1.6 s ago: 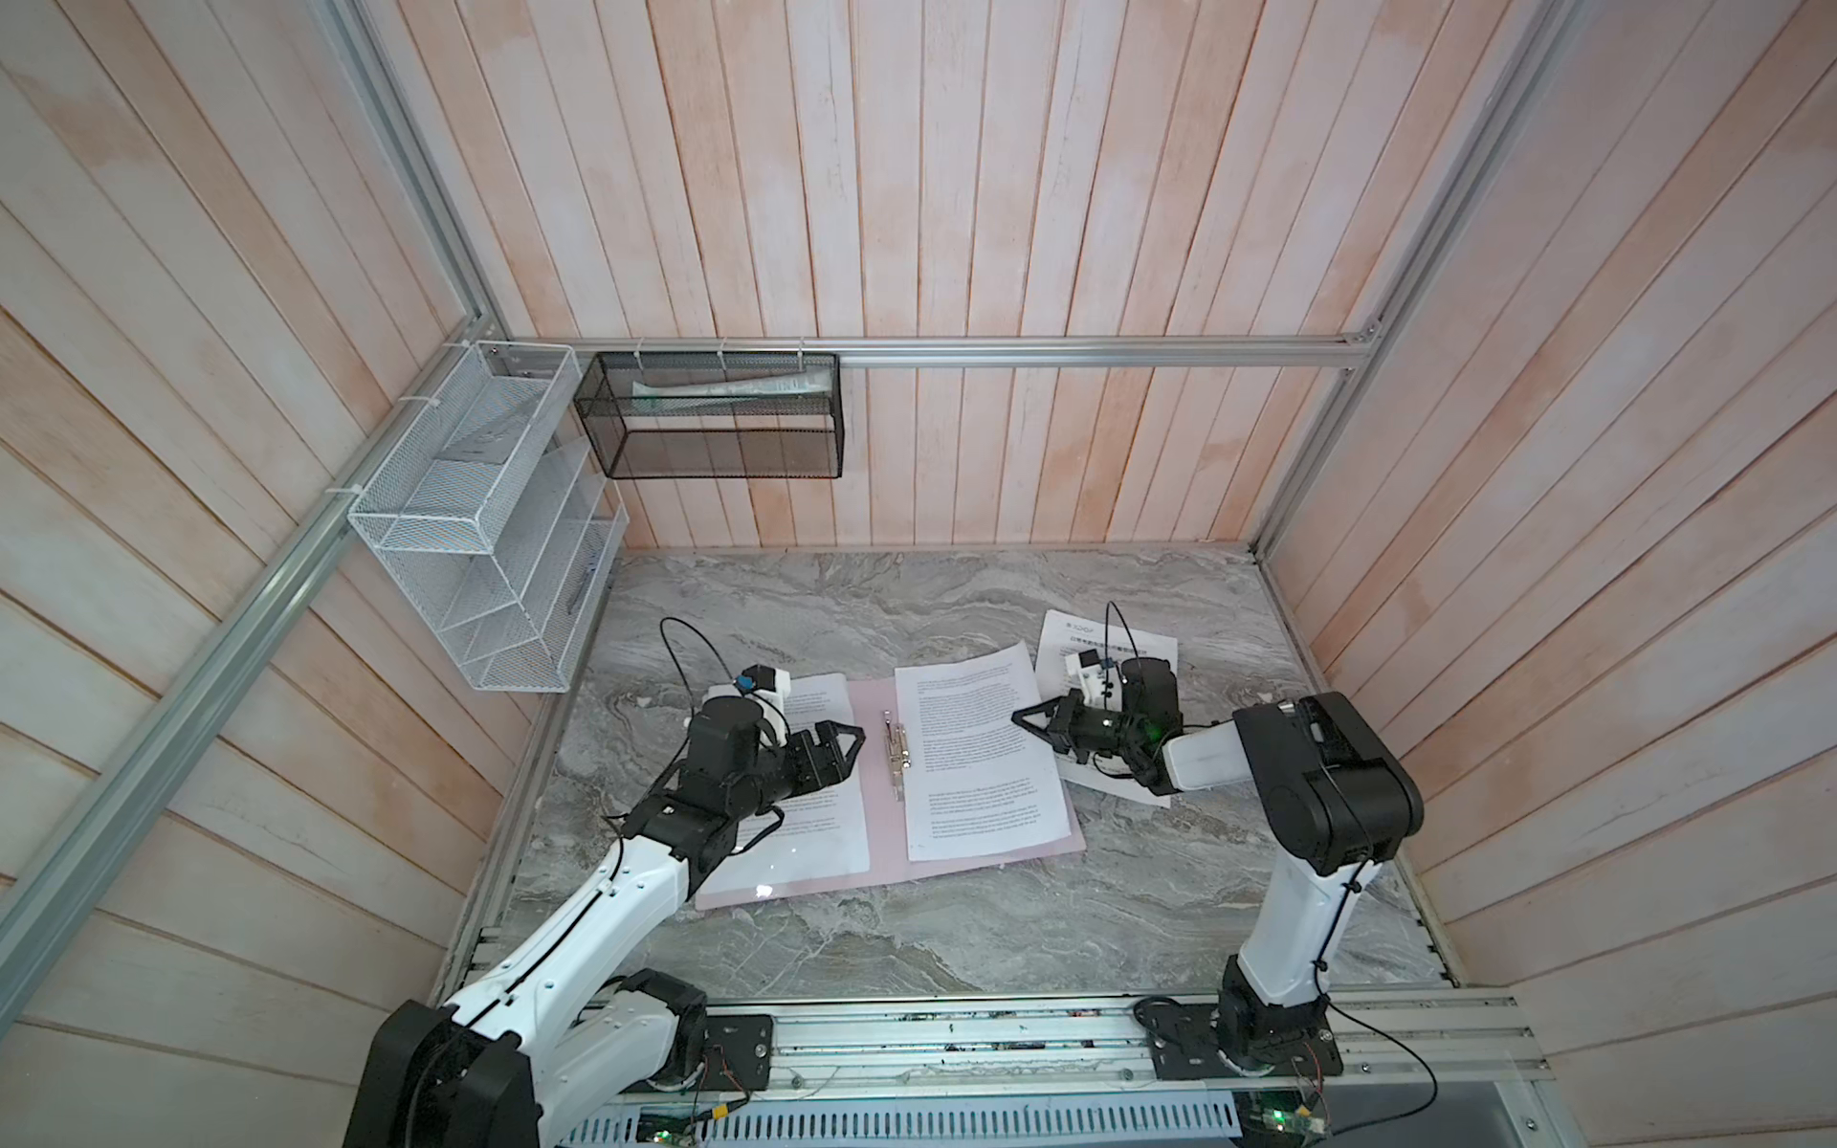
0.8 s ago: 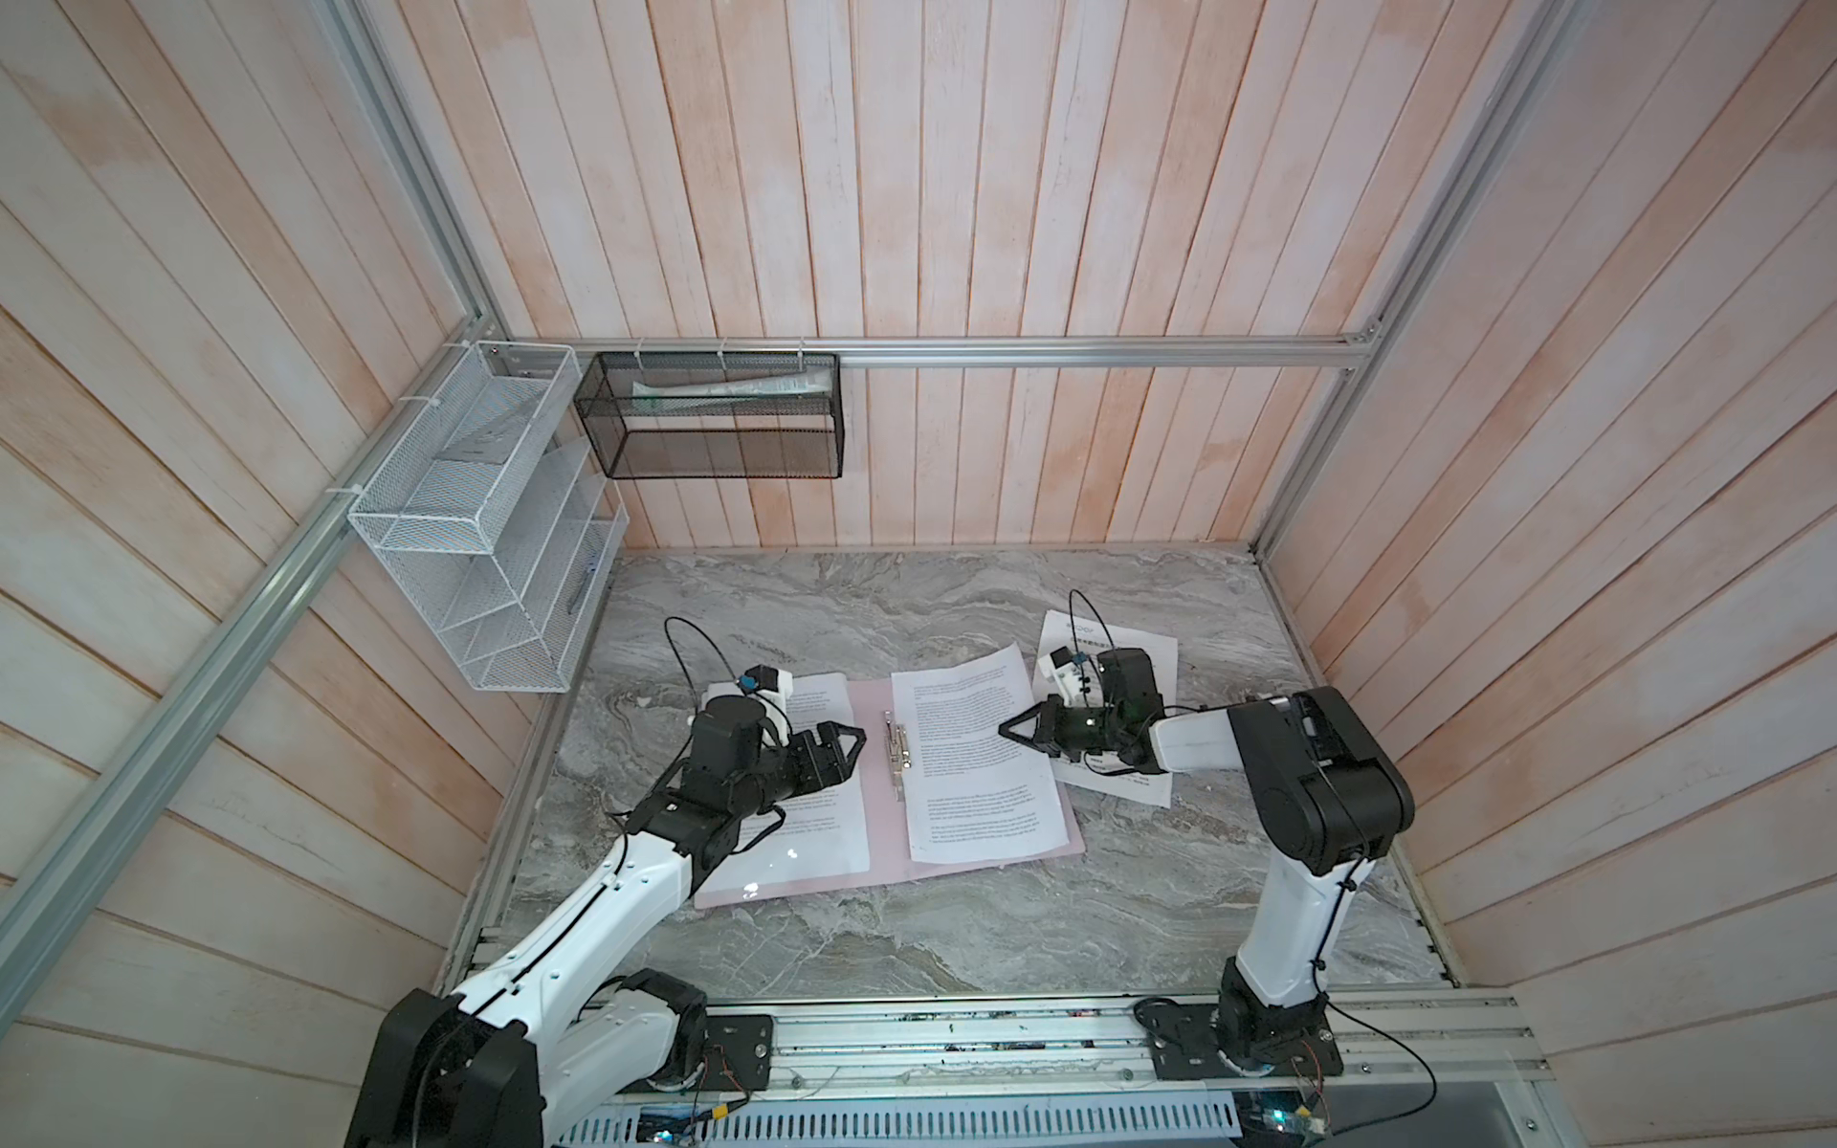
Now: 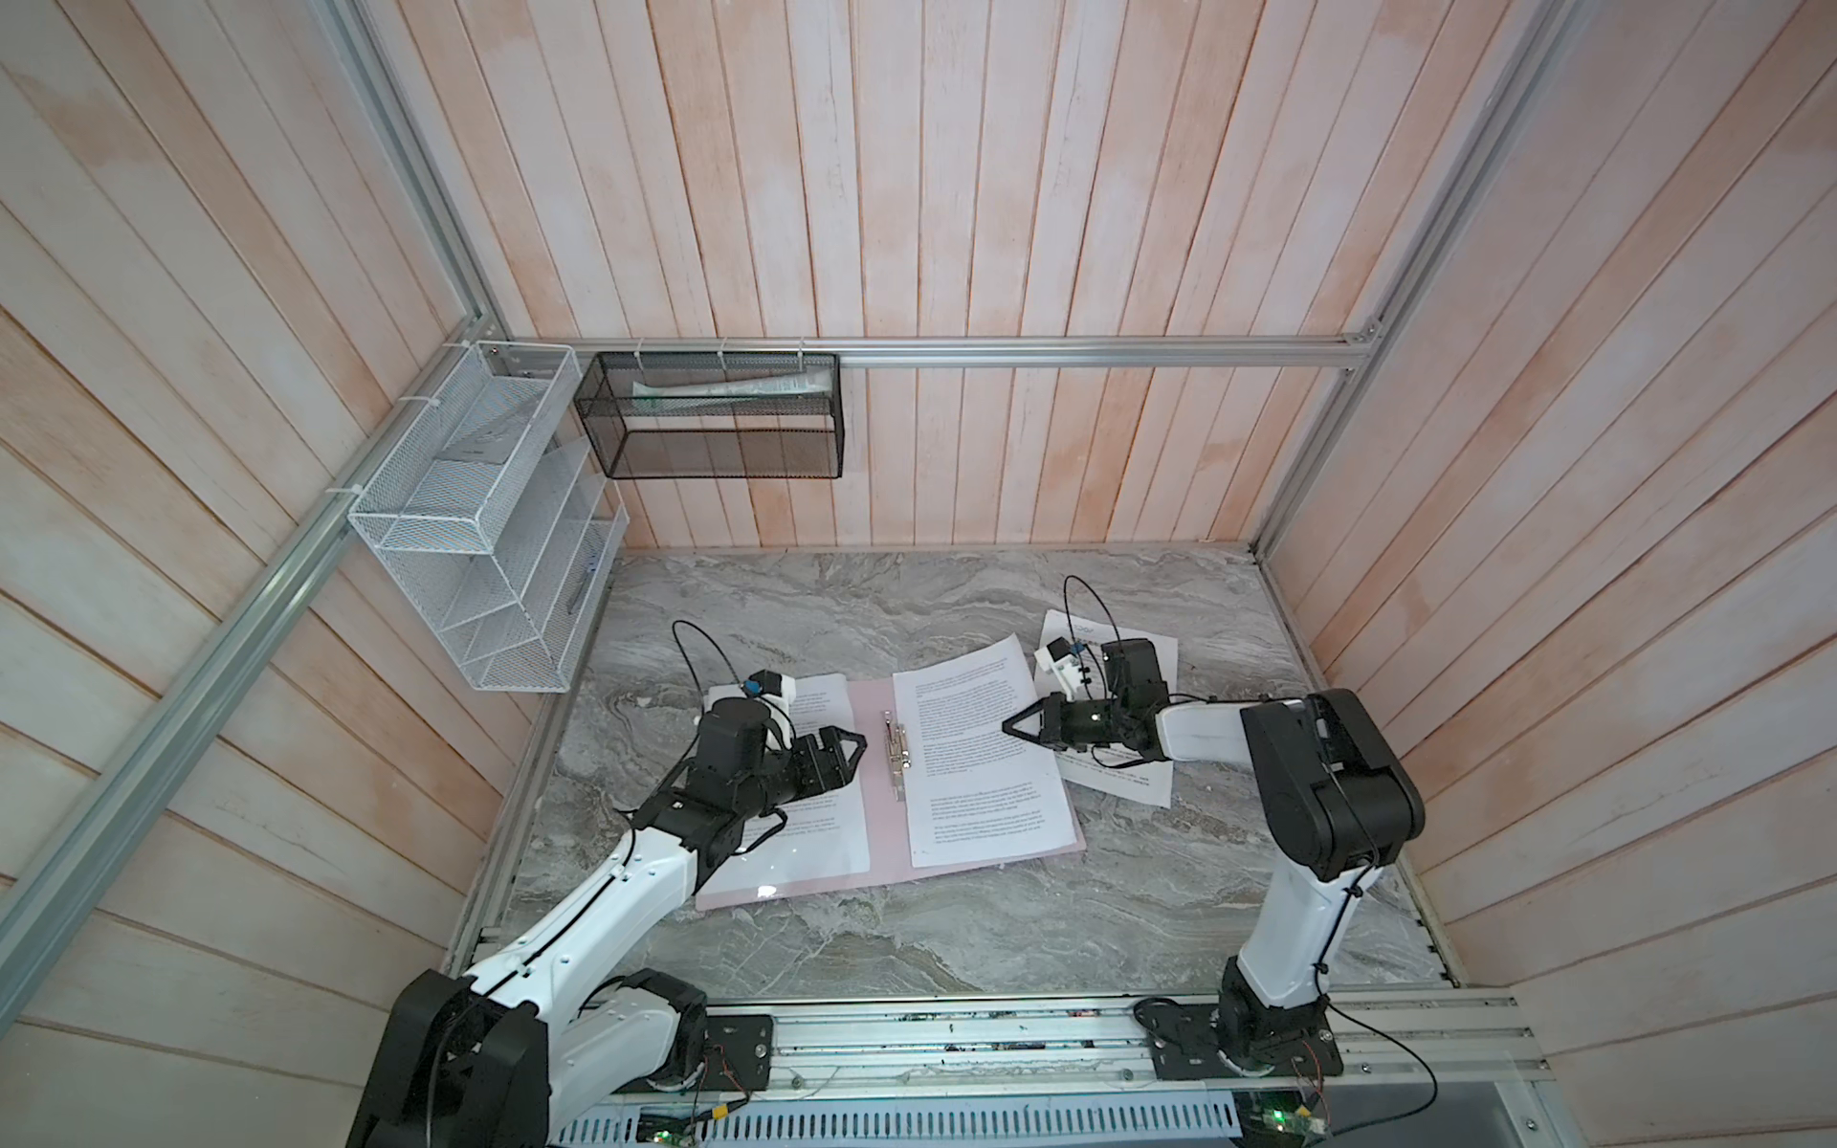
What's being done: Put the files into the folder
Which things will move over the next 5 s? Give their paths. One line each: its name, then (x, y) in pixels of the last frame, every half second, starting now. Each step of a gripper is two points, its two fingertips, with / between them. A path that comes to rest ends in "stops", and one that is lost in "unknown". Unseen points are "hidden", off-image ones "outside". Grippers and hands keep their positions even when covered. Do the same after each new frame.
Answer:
white sheet with title and list: (1105, 706) (1105, 706) (1105, 706) (1105, 706) (1105, 706) (1105, 706) (1105, 706) (1102, 703) (1125, 684) (1140, 647) (1070, 658)
robot's left gripper: (817, 756)/(864, 742) (818, 759)/(865, 744) (819, 759)/(866, 746) (852, 744)/(899, 734) (952, 684)/(994, 679) (970, 698)/(1008, 691) (970, 711)/(1006, 702) (960, 700)/(996, 690) (947, 660)/(983, 653) (858, 694)/(906, 687) (808, 730)/(860, 721)
robot's right gripper: (1005, 727)/(1005, 727) (1000, 723)/(1000, 723) (996, 724)/(1009, 729) (1115, 653)/(1142, 665) (1180, 692)/(1198, 709) (1172, 707)/(1182, 722) (1157, 703)/(1163, 717) (1145, 710)/(1145, 710) (1187, 686)/(1187, 686) (1178, 633)/(1178, 633) (1088, 614)/(1088, 614)

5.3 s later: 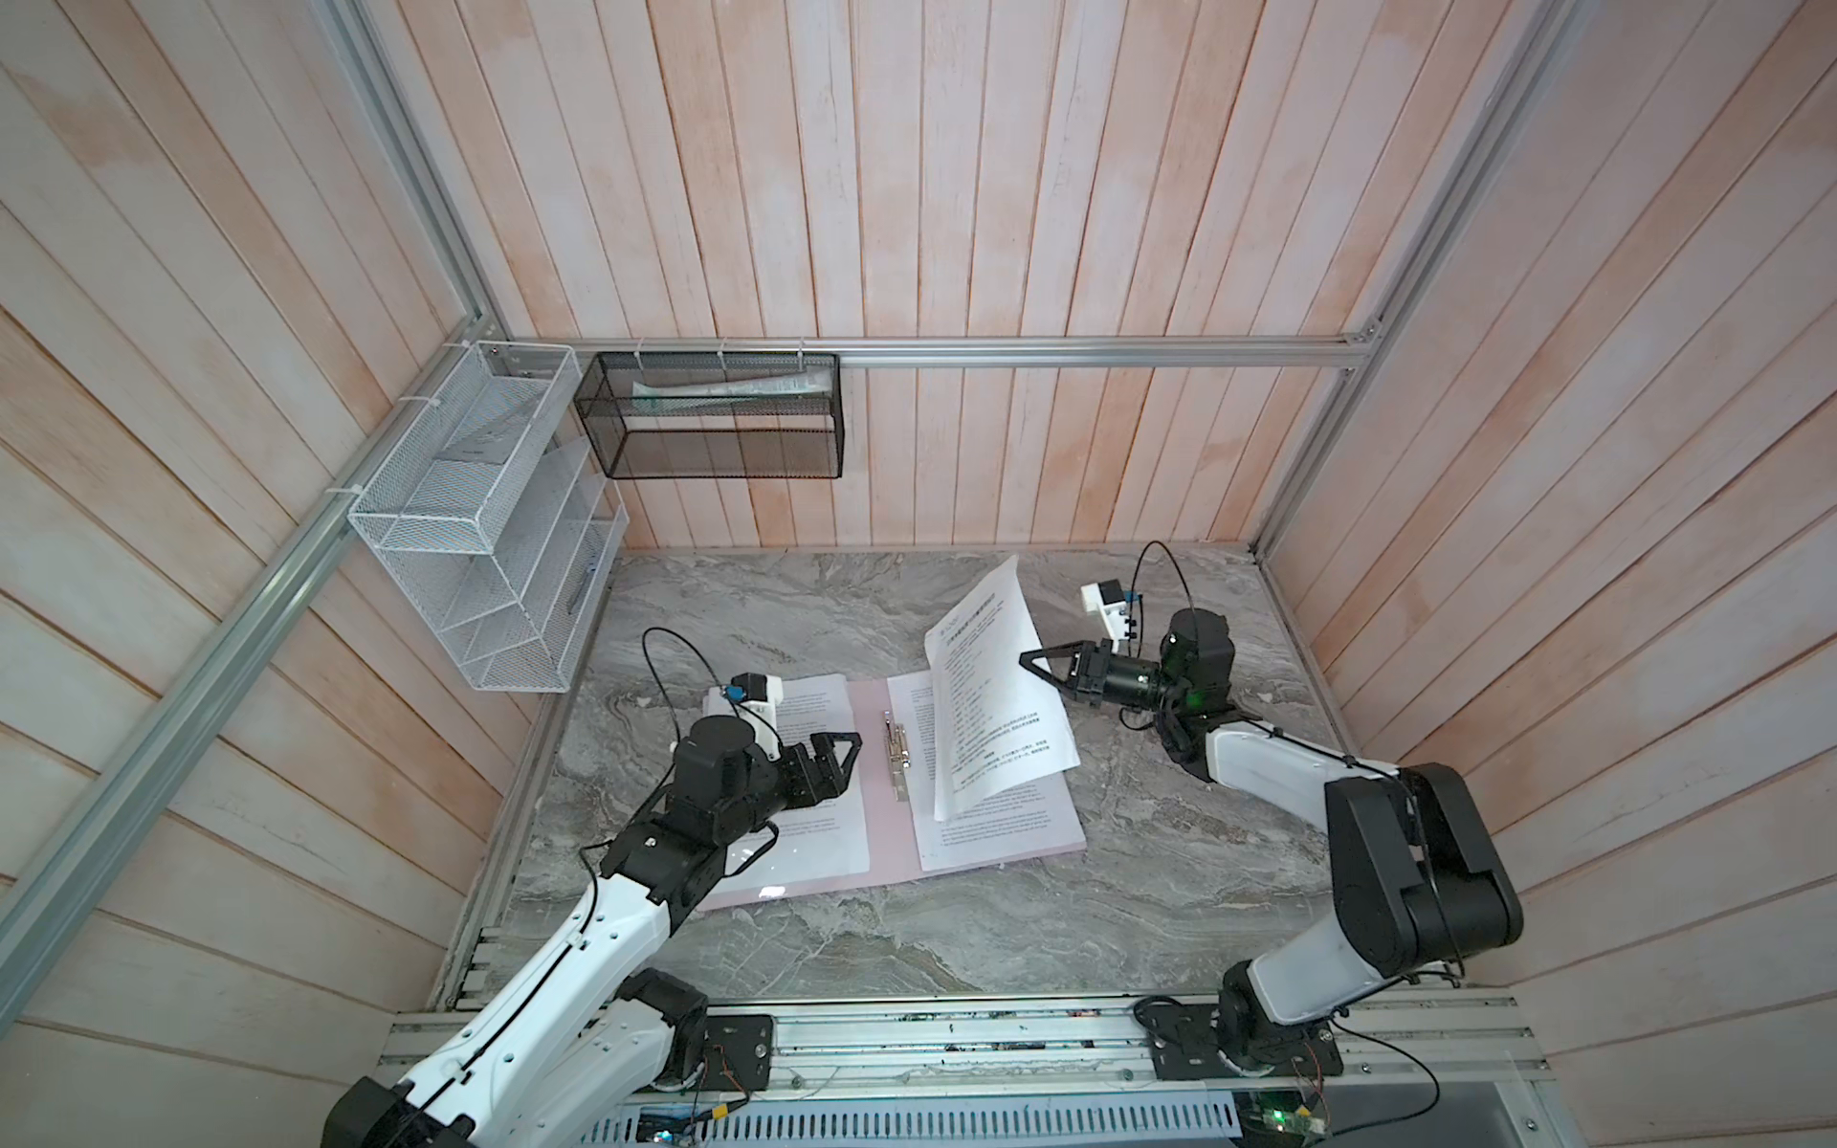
white sheet with title and list: (996, 689) (982, 738) (979, 755) stops
robot's left gripper: (807, 750)/(858, 740) (807, 753)/(858, 742) (809, 756)/(861, 745) (810, 756)/(861, 744) (809, 756)/(861, 745) (808, 756)/(860, 745) (812, 755)/(864, 744) (842, 727)/(892, 718) (862, 717)/(906, 709) (889, 694)/(918, 688) (885, 702)/(914, 694)
robot's right gripper: (1022, 658)/(1022, 658) (1023, 705)/(1023, 706) (1026, 731)/(1026, 731) (1027, 731)/(1031, 736) (1026, 735)/(1041, 743) (1034, 740)/(1051, 748) (1047, 695)/(1065, 700) (993, 711)/(1007, 713) (975, 725)/(987, 729) stops

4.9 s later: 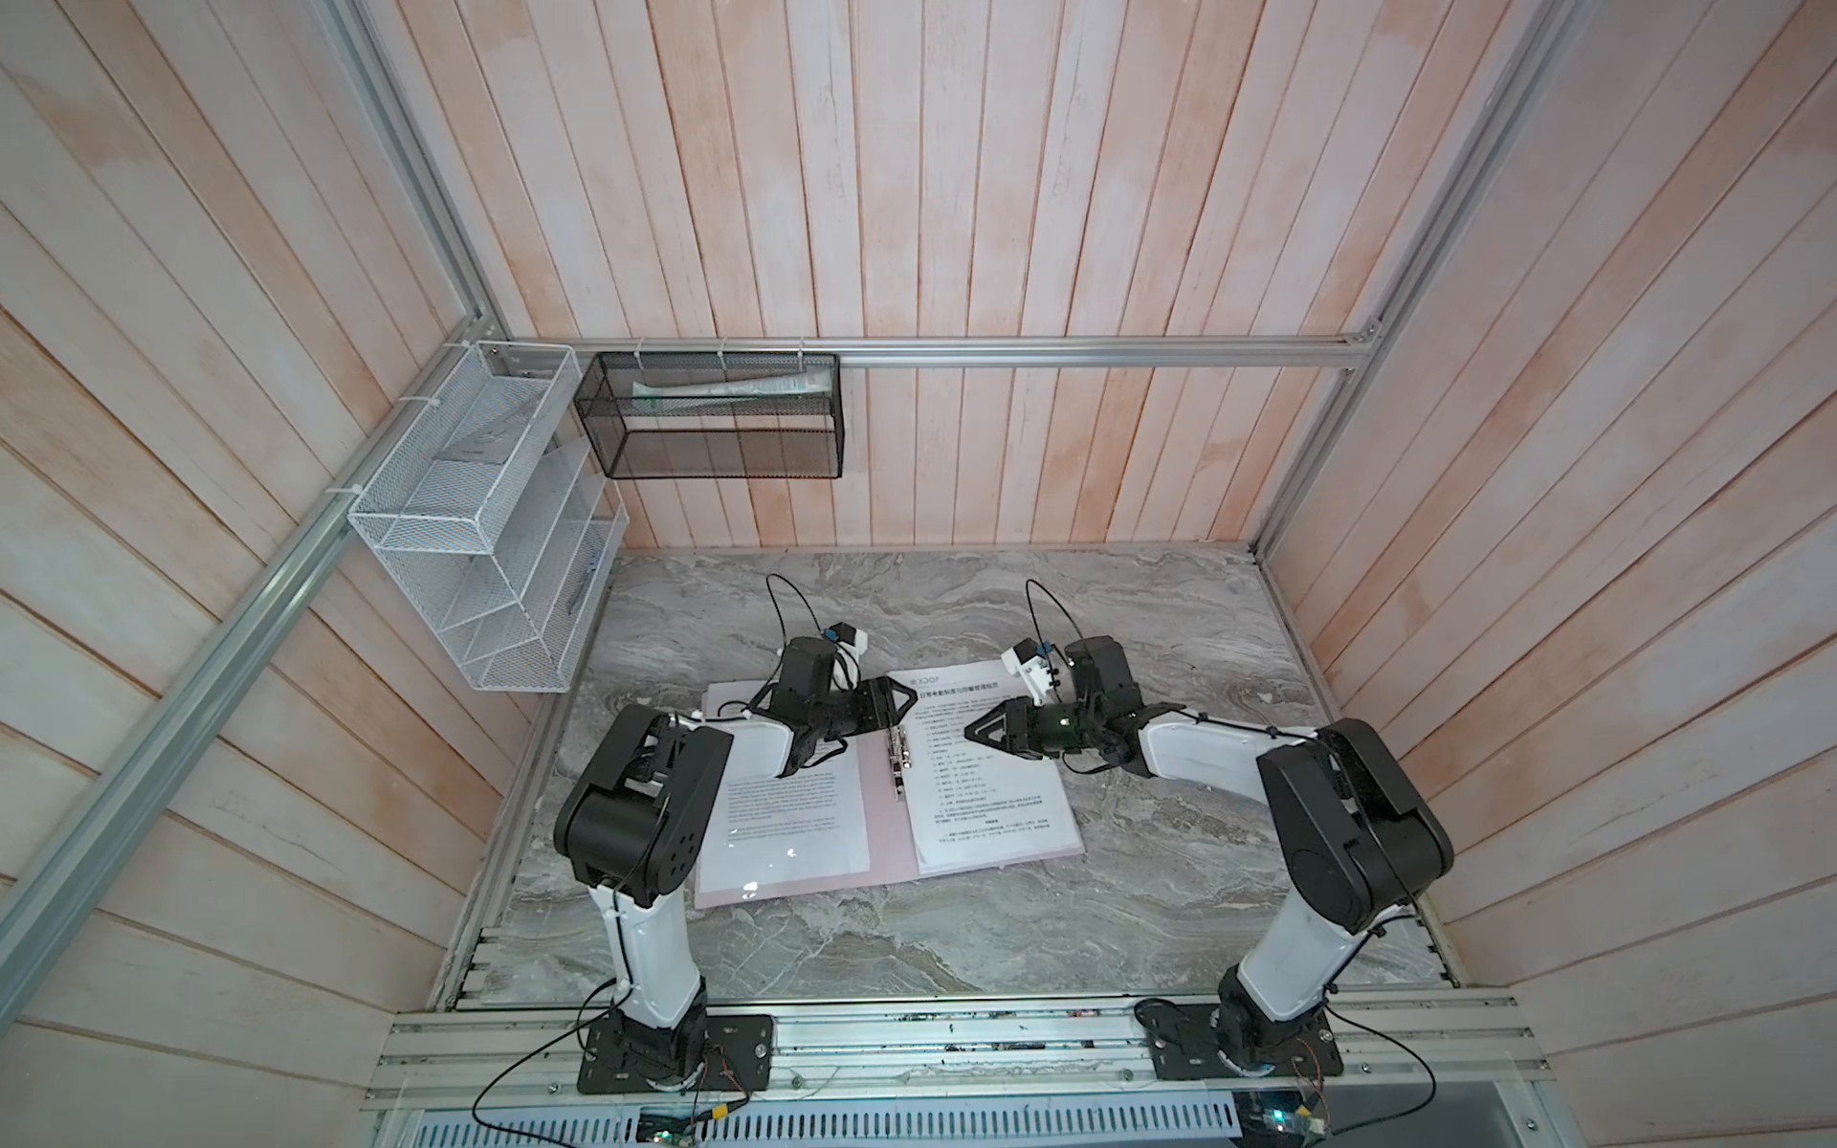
robot's left gripper: (888, 703)/(916, 696) (885, 707)/(913, 698) (891, 713)/(918, 703) (894, 708)/(919, 700) (905, 726)/(932, 720) (873, 712)/(902, 706) (840, 752)/(870, 745) (840, 769)/(869, 761) stops
robot's right gripper: (966, 732)/(977, 736) (967, 733)/(977, 736) (967, 734)/(977, 738) (966, 733)/(976, 736) (966, 726)/(977, 729) (935, 748)/(941, 751) (910, 761)/(916, 765) (898, 763)/(903, 769) stops

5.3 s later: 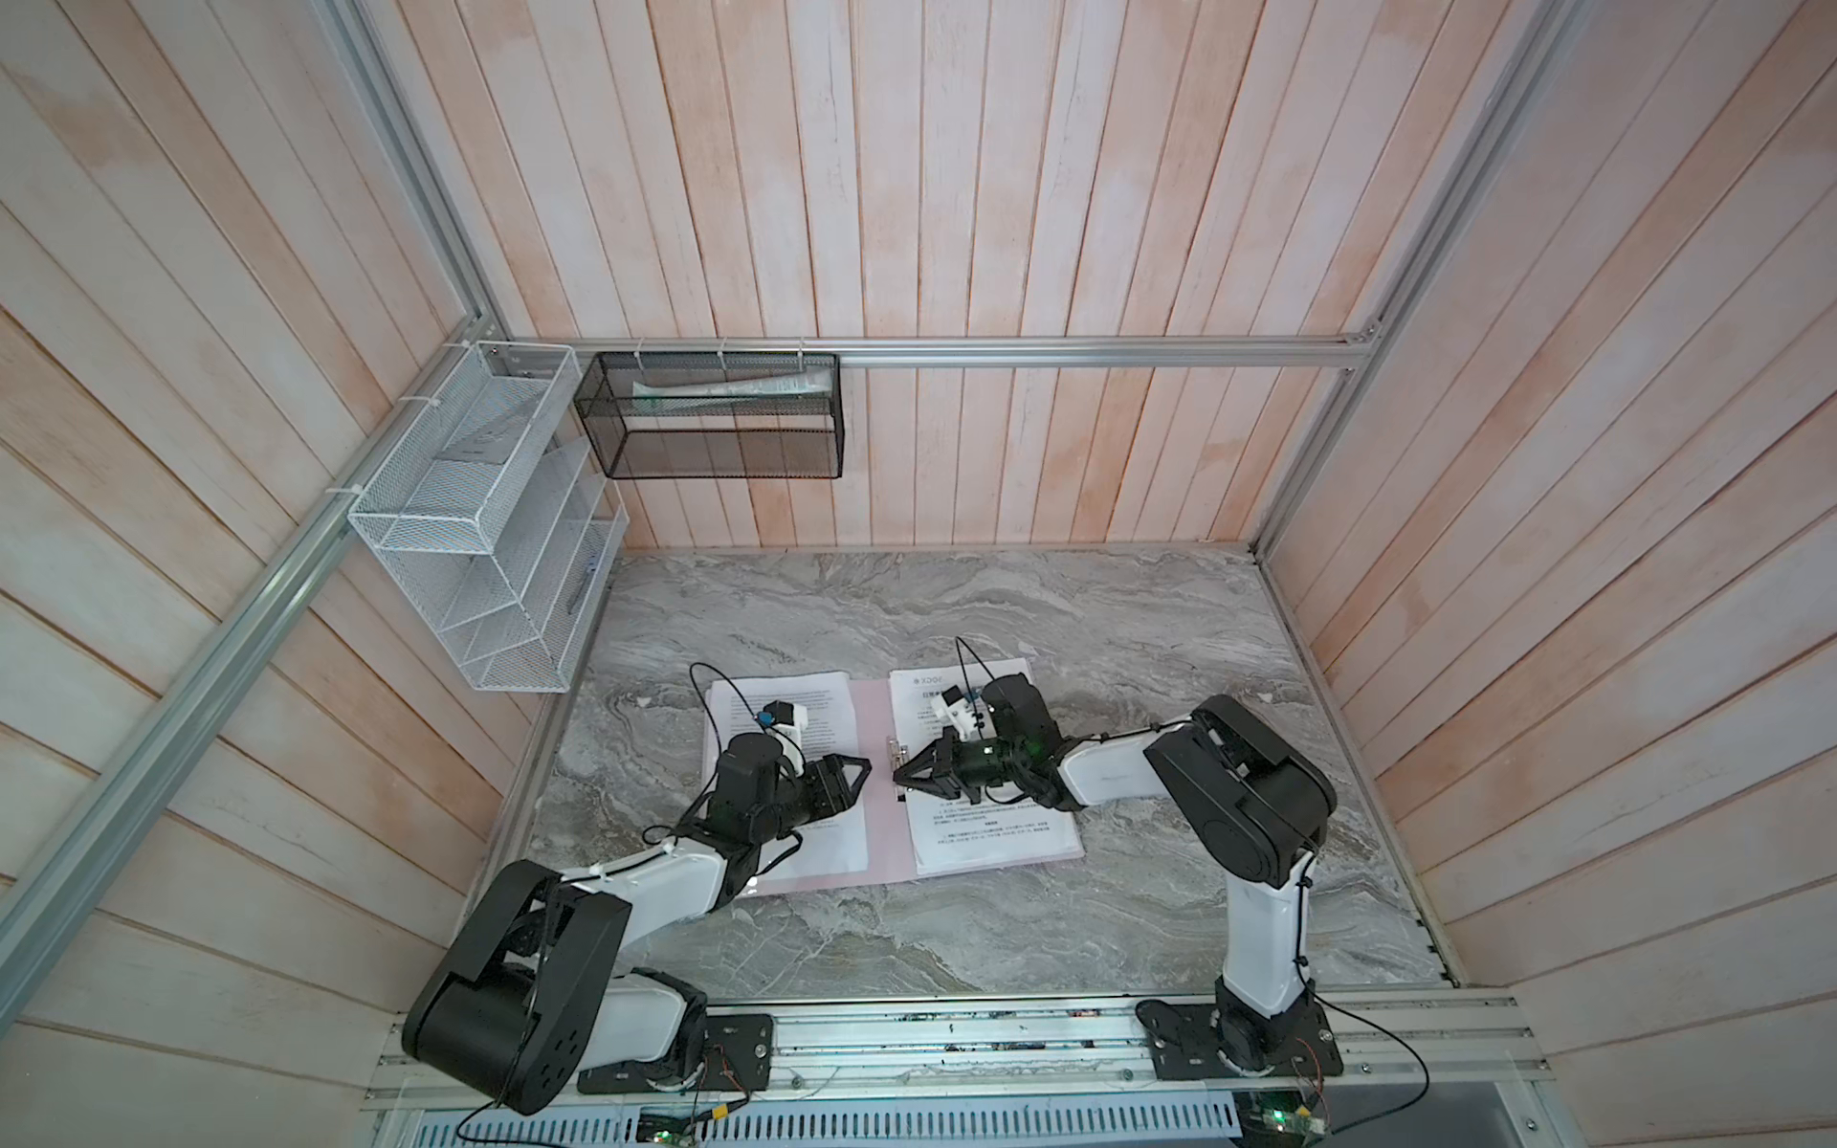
white sheet with title and list: (982, 766) (955, 738) (950, 732) (950, 732) (950, 732) (952, 732) (960, 737) (959, 733) (950, 726) (970, 744) (976, 749)
robot's left gripper: (840, 774)/(869, 764) (843, 781)/(870, 771) (834, 777)/(861, 766) (782, 845)/(814, 823) (789, 899)/(820, 873) (800, 880)/(829, 854) (803, 872)/(831, 846) (802, 872)/(831, 846) (802, 871)/(831, 846) (778, 868)/(827, 833) (773, 825)/(829, 796)

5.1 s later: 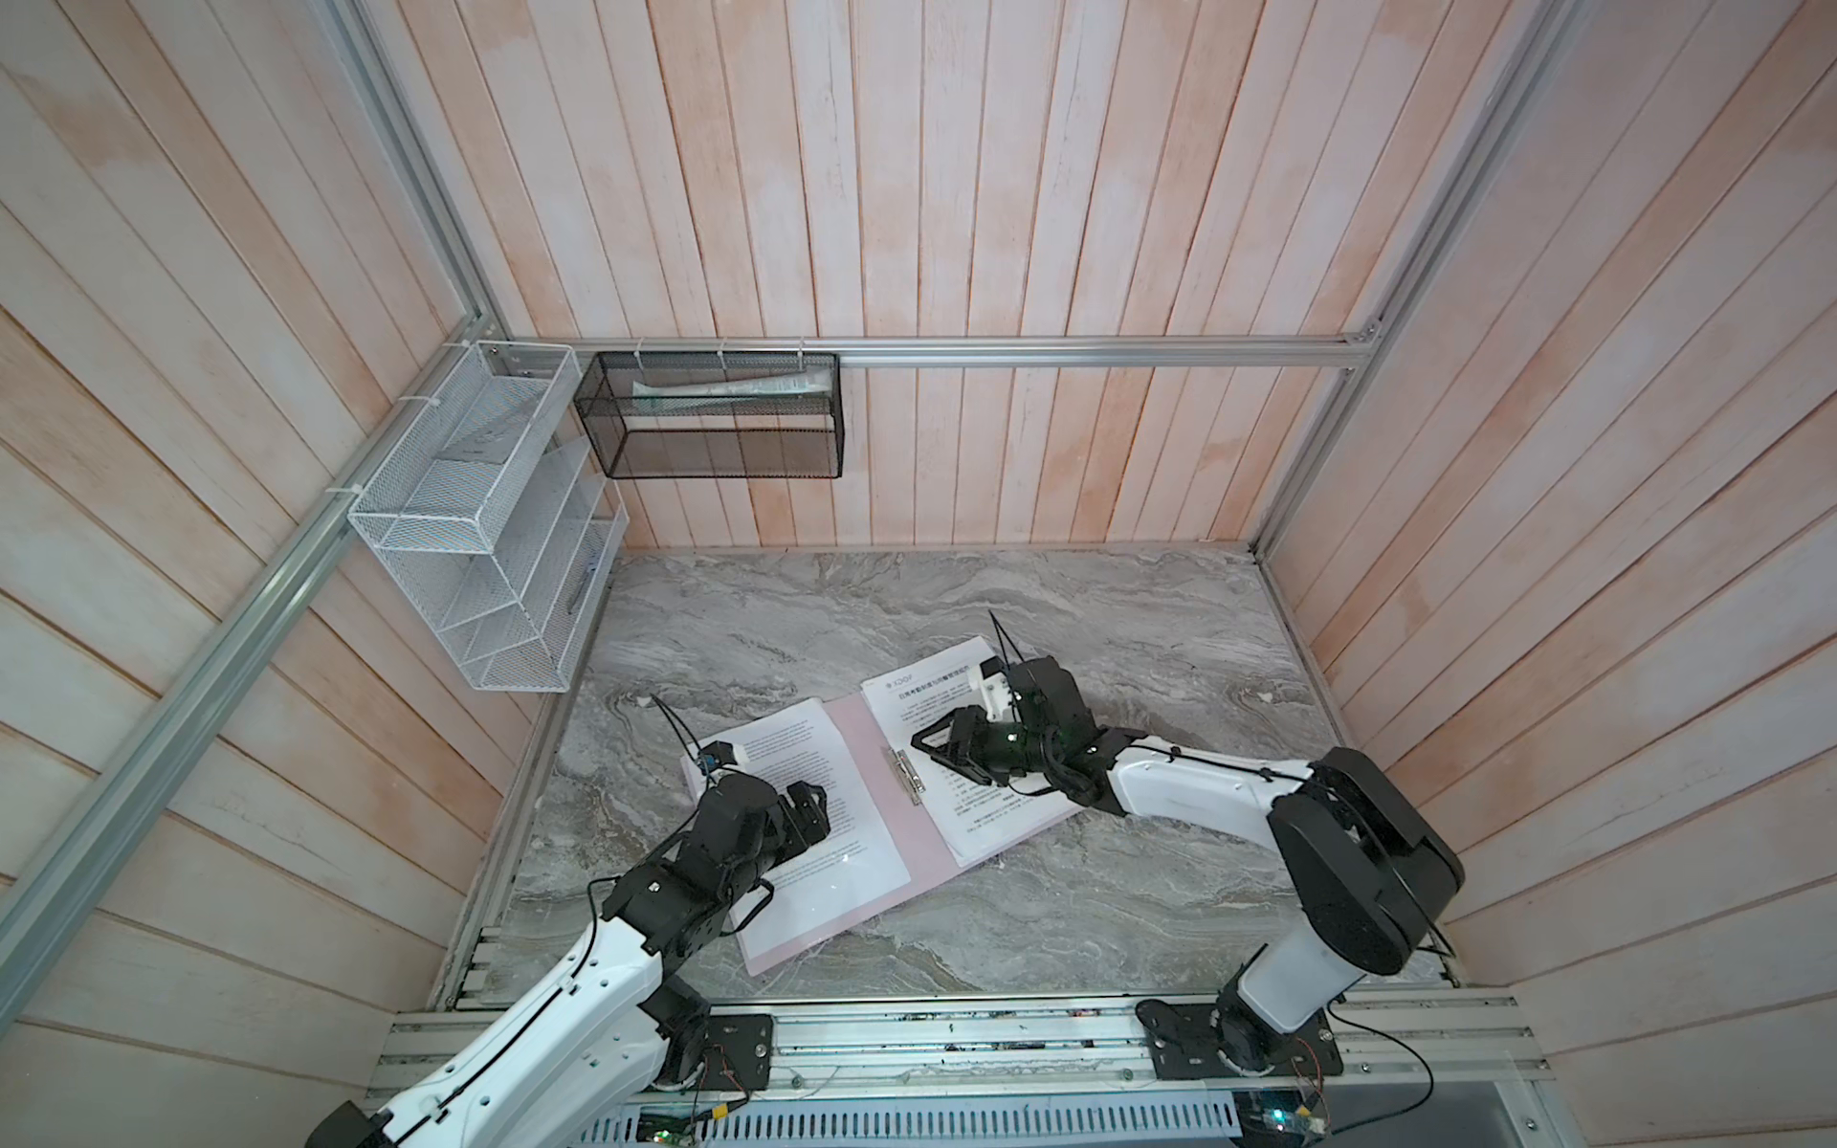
pink folder: (881, 795) (881, 795) (881, 795) (883, 794) (889, 789) (896, 781) (901, 772) (907, 766) (914, 762) (922, 761) (936, 765)
white sheet with title and list: (976, 749) (976, 749) (976, 749) (978, 748) (984, 748) (990, 755) (979, 769) (964, 772) (948, 777) stops
robot's left gripper: (766, 823)/(822, 793) (710, 838)/(767, 793) (694, 869)/(750, 817) (712, 867)/(766, 817) (728, 855)/(778, 809) (748, 806)/(790, 768) (770, 756)/(804, 725) (782, 721)/(813, 692) (810, 705)/(837, 678) (885, 695)/(915, 671) (932, 718)/(968, 696)
robot's right gripper: (914, 741)/(930, 753) (991, 684)/(1015, 690) (1046, 667)/(1070, 674) (1069, 679)/(1083, 689) (1057, 697)/(1068, 706) (1056, 722)/(1064, 731) (1042, 745)/(1051, 754) (1021, 754)/(1030, 762) (998, 763)/(1007, 772) (1006, 769)/(1016, 780) (1086, 727)/(1095, 738)

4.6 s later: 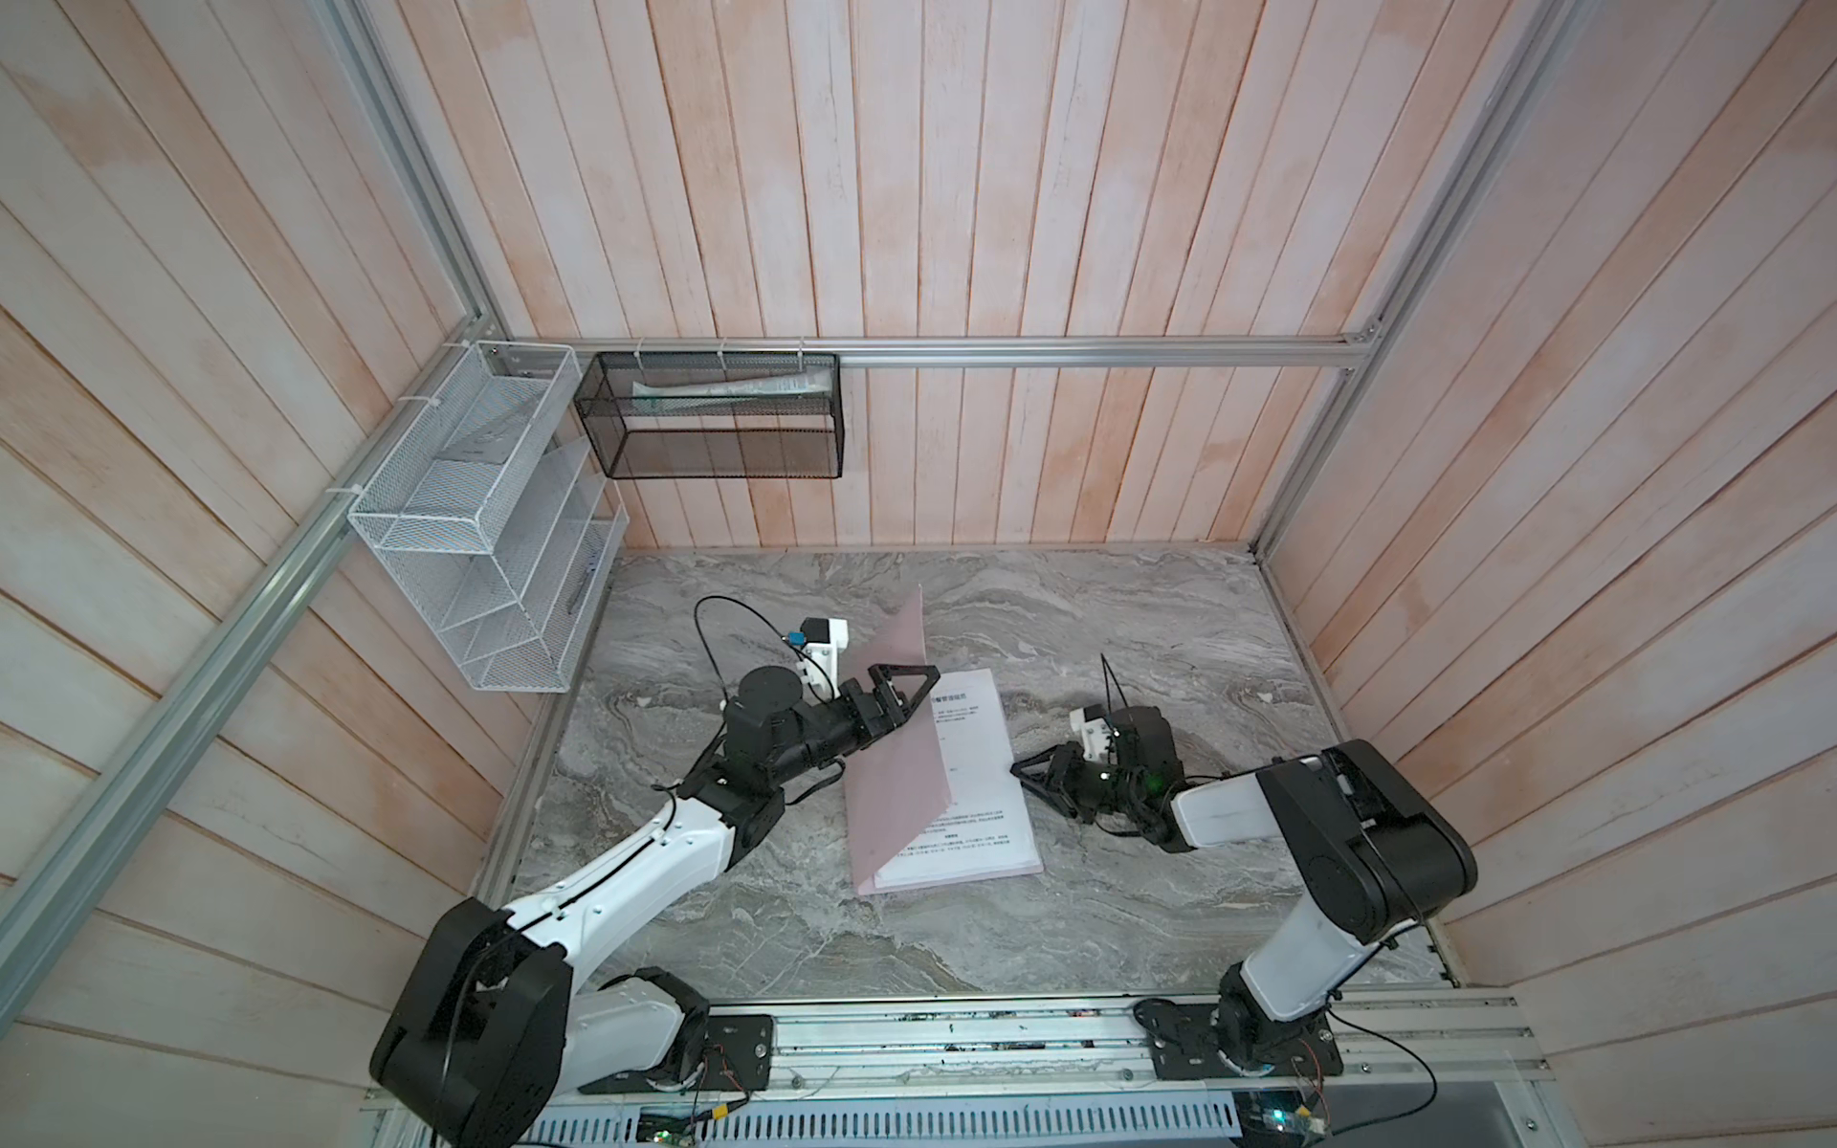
robot's left gripper: (905, 695)/(935, 673) (934, 723)/(971, 702) (937, 759)/(978, 741) (923, 715)/(975, 709) (781, 692)/(852, 684) (655, 729)/(733, 704) (621, 739)/(692, 709) (651, 703)/(721, 687) stops
robot's right gripper: (1015, 769)/(1024, 780) (1093, 722)/(1102, 733) (1080, 732)/(1091, 742) (1048, 709)/(1059, 717) (978, 694)/(989, 698) (963, 684)/(976, 686) (1006, 701)/(1043, 694) (1137, 666)/(1197, 676) (1180, 703)/(1245, 714) (1197, 694)/(1267, 711) (1196, 694)/(1267, 711)

